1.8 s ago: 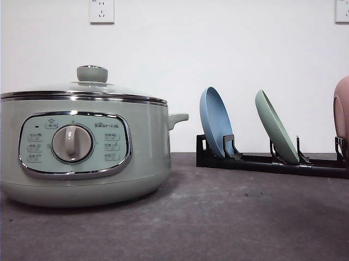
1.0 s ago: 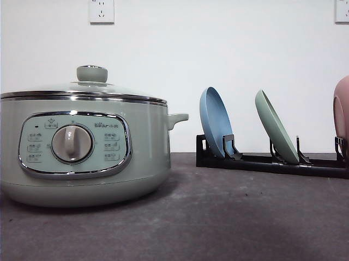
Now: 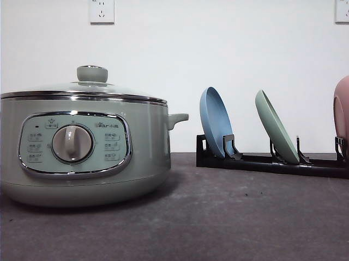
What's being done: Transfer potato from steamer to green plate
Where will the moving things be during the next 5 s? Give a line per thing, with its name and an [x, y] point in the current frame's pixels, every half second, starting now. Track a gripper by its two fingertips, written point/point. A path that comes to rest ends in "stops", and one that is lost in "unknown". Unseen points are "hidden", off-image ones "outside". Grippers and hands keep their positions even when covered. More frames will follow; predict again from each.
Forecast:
green plate: [277, 127] [277, 127] [277, 127] [277, 127] [277, 127] [277, 127] [277, 128] [277, 104] [278, 81] [281, 56] [283, 47]
robot's right gripper: outside outside outside [263, 21]/[284, 35] [247, 73]/[266, 82] [248, 97]/[259, 101] [252, 102]/[256, 104] [252, 100]/[252, 100] [251, 39]/[251, 40] [253, 2]/[253, 2] [239, 21]/[239, 21]

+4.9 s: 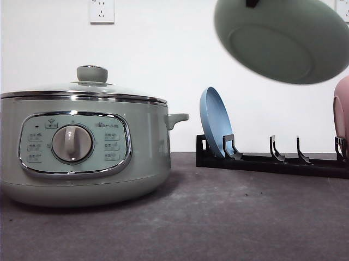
green plate: [283, 37] [280, 109] [277, 171] [274, 205] [274, 209] stops
robot's left gripper: outside outside outside outside outside outside outside outside [63, 4]/outside [99, 66]/[126, 56] [101, 90]/[128, 83]
robot's right gripper: [243, 9]/[243, 9] [239, 95]/[240, 95] [242, 171]/[243, 171] [239, 228]/[242, 222] [231, 242]/[241, 224] [187, 36]/[202, 42] outside outside stops

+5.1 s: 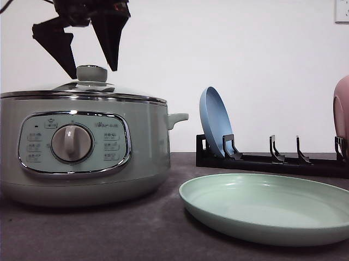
glass steamer lid: [85, 90] [85, 90] [85, 90] [85, 90] [84, 85] [61, 60] [23, 38] [6, 38] [4, 39] stops
robot's left gripper: [102, 95]/[129, 88] [104, 97]/[129, 91] [104, 98]/[126, 93] [109, 97]/[118, 95] [113, 94]/[114, 94] [96, 51]/[96, 51] [30, 35]/[30, 35] [5, 35]/[5, 35] outside stops
robot's right gripper: outside outside outside outside outside outside outside outside/[168, 9] [83, 41]/[110, 58] [64, 105]/[95, 112] [64, 130]/[96, 133]

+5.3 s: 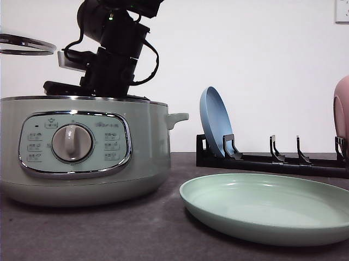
glass steamer lid: [1, 40] [1, 40] [3, 37] [22, 32] [60, 26] [74, 23] [74, 23] [77, 23] [83, 31] [85, 51] [85, 69]
brown potato: hidden hidden [118, 39] hidden [280, 4] [283, 106] [270, 182] [271, 192] stops
robot's left gripper: outside outside [9, 35]/[9, 35] [47, 32]/[47, 32] [85, 25]/[85, 25] [98, 22]/[98, 22] [99, 21]/[99, 21] [99, 21]/[99, 21] [106, 21]/[106, 21] [116, 57]/[116, 57] [117, 71]/[117, 71]
robot's right gripper: [64, 145]/[95, 147] [77, 149]/[88, 149] [97, 50]/[108, 54] outside [250, 4]/[259, 10] [253, 104]/[264, 108] [241, 179]/[254, 181] [232, 195]/[267, 198] [234, 118]/[270, 125] [254, 13]/[289, 27] [267, 7]/[302, 21]

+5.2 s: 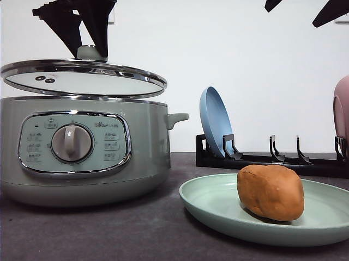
glass steamer lid: [85, 76] [86, 81] [87, 86] stops
robot's left gripper: [114, 75]/[114, 75] [116, 84]/[117, 84] [116, 90]/[116, 90] [110, 95]/[121, 92] [105, 80]/[128, 73] outside outside outside outside outside outside
robot's right gripper: [267, 7]/[302, 20] [266, 6]/[301, 19] [266, 6]/[301, 19] [266, 6]/[301, 19] [265, 6]/[301, 19] [257, 2]/[288, 26] outside/[296, 38] [282, 20]/[282, 20] stops

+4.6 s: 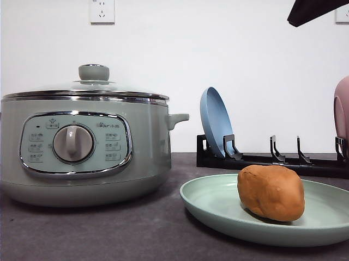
robot's right gripper: [282, 20]/[282, 20] [282, 20]/[282, 20] [282, 20]/[282, 20] [282, 20]/[282, 20] [282, 20]/[282, 20] [282, 20]/[282, 20] outside outside outside outside outside

